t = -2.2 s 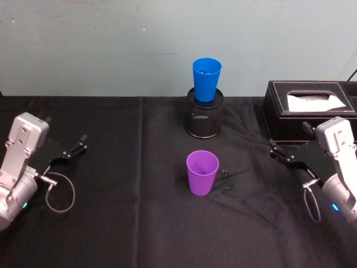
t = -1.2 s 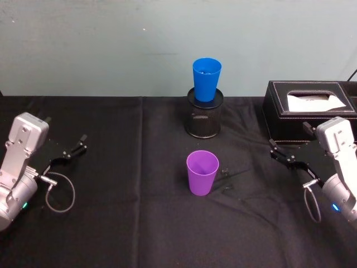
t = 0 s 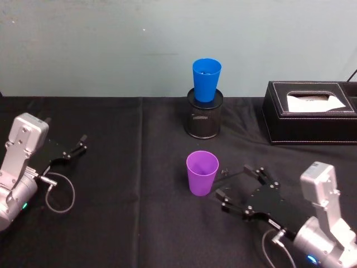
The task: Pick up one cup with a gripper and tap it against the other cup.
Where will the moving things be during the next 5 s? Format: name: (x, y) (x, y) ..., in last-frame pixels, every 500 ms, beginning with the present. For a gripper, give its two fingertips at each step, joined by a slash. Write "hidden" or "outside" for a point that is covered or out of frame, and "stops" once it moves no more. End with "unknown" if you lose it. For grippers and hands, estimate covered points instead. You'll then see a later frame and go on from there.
purple plastic cup: (202, 173) (202, 173) (202, 173) (202, 173) (202, 173) (202, 171) (208, 147) (213, 122) (213, 116) stops
robot's right gripper: (220, 192)/(246, 167) (200, 187)/(226, 163) (190, 178)/(215, 155) (185, 174)/(211, 151) (185, 174)/(211, 152) (188, 171)/(208, 153) (194, 149)/(213, 132) (200, 113)/(220, 96) stops

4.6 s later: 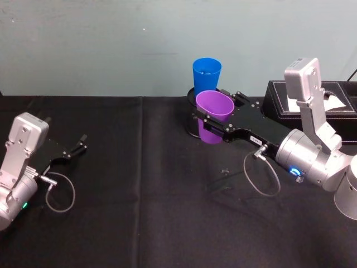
purple plastic cup: (214, 116) (214, 116) (214, 116) (214, 116) (214, 116) (214, 116) (213, 114) (211, 109) (209, 105) (208, 97) (208, 89)
robot's right gripper: (199, 111)/(220, 95) (199, 112)/(220, 95) (199, 112)/(220, 95) (199, 112)/(220, 95) (199, 112)/(220, 95) (199, 112)/(220, 95) (199, 112)/(220, 96) (200, 113)/(220, 99) (196, 99)/(216, 86) (195, 91)/(214, 78) (195, 83)/(214, 71)

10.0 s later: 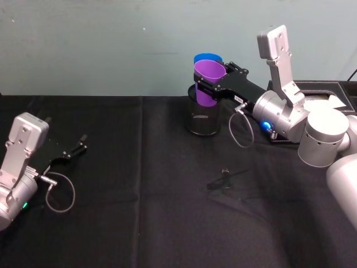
purple plastic cup: (209, 82) (209, 82) (209, 82) (209, 82) (209, 82) (209, 82) (208, 110) (209, 143) (211, 168) (211, 171) (211, 172)
robot's right gripper: (196, 76)/(216, 64) (196, 76)/(216, 64) (196, 76)/(216, 64) (196, 76)/(216, 64) (196, 76)/(216, 64) (196, 76)/(216, 64) (187, 92)/(207, 79) (198, 141)/(219, 127) (198, 164)/(220, 150) (198, 165)/(220, 152) (195, 168)/(223, 151)

